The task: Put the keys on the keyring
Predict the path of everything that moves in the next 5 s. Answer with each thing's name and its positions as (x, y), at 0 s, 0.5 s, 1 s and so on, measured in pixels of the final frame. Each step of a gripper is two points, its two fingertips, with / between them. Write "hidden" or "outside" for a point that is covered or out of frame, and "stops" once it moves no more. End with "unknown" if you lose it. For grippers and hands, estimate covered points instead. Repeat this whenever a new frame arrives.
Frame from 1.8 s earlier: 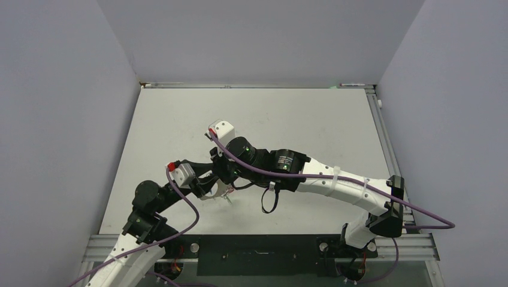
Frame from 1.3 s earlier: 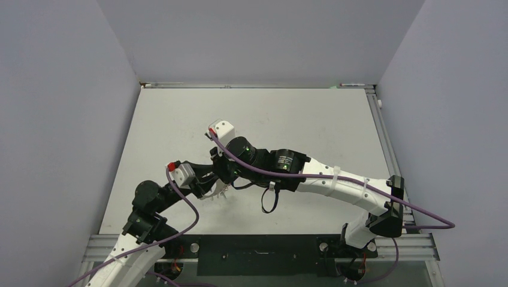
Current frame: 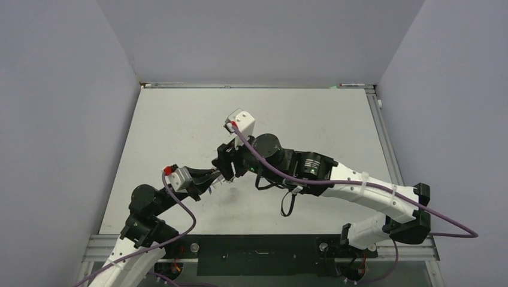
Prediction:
robot's right gripper: (213, 162)/(226, 150) (236, 167)/(241, 157) (220, 184)/(223, 175) (211, 186)/(213, 180) (210, 185)/(212, 178) (216, 186)/(219, 179) (215, 183)/(218, 175) (211, 184)/(215, 176) (209, 180)/(213, 173) (208, 175)/(210, 172) (207, 173)/(208, 171)

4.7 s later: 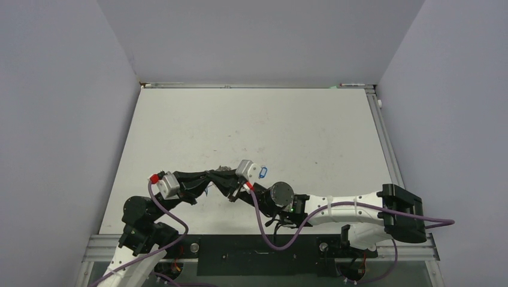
large metal keyring with keys: (216, 179) (224, 186) (233, 193) (238, 201) (240, 206) (237, 207) (235, 207) (233, 208) stops
robot's left gripper: (214, 171)/(216, 173) (211, 169)/(218, 182) (215, 174)/(221, 189) (228, 185)/(230, 195) (231, 189)/(232, 196) (232, 190)/(233, 195) (232, 191)/(233, 195) (230, 193)/(230, 195) (226, 190)/(226, 193) stops
robot's right gripper: (207, 174)/(208, 171) (218, 171)/(219, 168) (233, 180)/(234, 177) (236, 194)/(236, 191) (236, 197)/(236, 194) (235, 198)/(235, 195) (232, 197)/(232, 194) (229, 196)/(229, 190) (229, 195)/(230, 188) (229, 194)/(229, 188) (227, 194)/(227, 191)

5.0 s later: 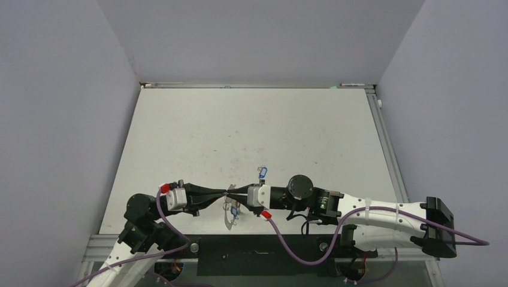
large metal keyring with keys: (231, 209) (232, 207) (252, 183) (284, 162) (302, 162) (311, 166) (311, 169) (311, 168) (308, 169) (304, 168) (302, 166)
robot's left gripper: (226, 190)/(227, 192) (222, 181)/(226, 196) (219, 170)/(226, 184) (229, 161)/(238, 163) (251, 159)/(260, 163) (261, 158)/(267, 162) (261, 160)/(265, 164) (261, 163)/(264, 166) (262, 164)/(264, 165) (258, 171)/(259, 172) (255, 176)/(259, 179)
robot's right gripper: (227, 194)/(227, 191) (229, 193)/(229, 190) (253, 167)/(254, 164) (295, 143)/(297, 142) (318, 146)/(321, 145) (324, 149)/(327, 148) (324, 152)/(326, 151) (322, 152)/(325, 151) (320, 152)/(323, 151) (318, 153)/(320, 151) (309, 152)/(312, 150)

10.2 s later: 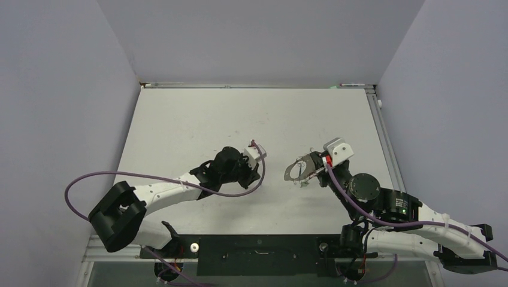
large metal keyring with keys: (301, 170) (284, 179) (268, 189) (257, 198) (245, 201) (245, 210) stops
key with blue tag: (257, 178) (252, 177) (243, 173) (226, 172) (229, 178) (231, 179) (237, 189) (240, 193) (241, 195) stops
robot's left gripper: (259, 175)/(260, 176) (252, 167)/(253, 168) (240, 167)/(241, 168) (221, 164)/(222, 166) (224, 172)/(225, 174) (227, 174)/(228, 175) (234, 182)/(235, 184) (237, 186)/(238, 188) (239, 189)/(239, 191) (240, 191)/(241, 193) (241, 194)/(241, 196)
robot's right gripper: (310, 153)/(313, 152) (293, 159)/(295, 157) (272, 173)/(273, 171) (256, 185)/(256, 182) (246, 191)/(246, 188) (247, 197)/(246, 195) stops

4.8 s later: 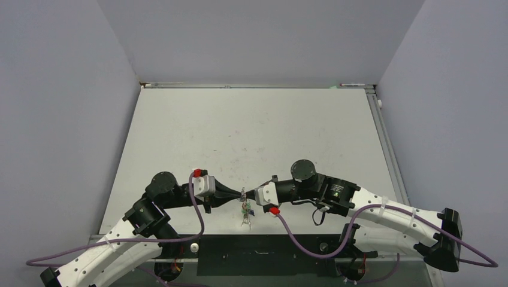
large metal keyring with keys: (246, 209) (246, 209) (247, 208) (247, 200) (258, 185) (260, 187) (261, 185) (262, 186) stops
key with blue tag: (243, 197) (244, 201) (205, 235) (201, 235) (201, 235) (201, 235) (201, 235) (200, 236) (198, 236) (198, 235) hidden
robot's left gripper: (241, 193)/(241, 195) (241, 194)/(241, 196) (240, 191)/(241, 193) (222, 173)/(228, 178) (202, 203)/(222, 198) (196, 219)/(217, 215) (196, 235)/(209, 234) (202, 235)/(206, 235) (209, 237)/(212, 237) (201, 229)/(215, 229) (192, 235)/(203, 234)
robot's right gripper: (246, 196)/(246, 193) (246, 196)/(245, 193) (245, 197)/(245, 194) (249, 186)/(249, 183) (260, 173)/(261, 170) (263, 170)/(264, 167) (264, 171)/(265, 168) stops

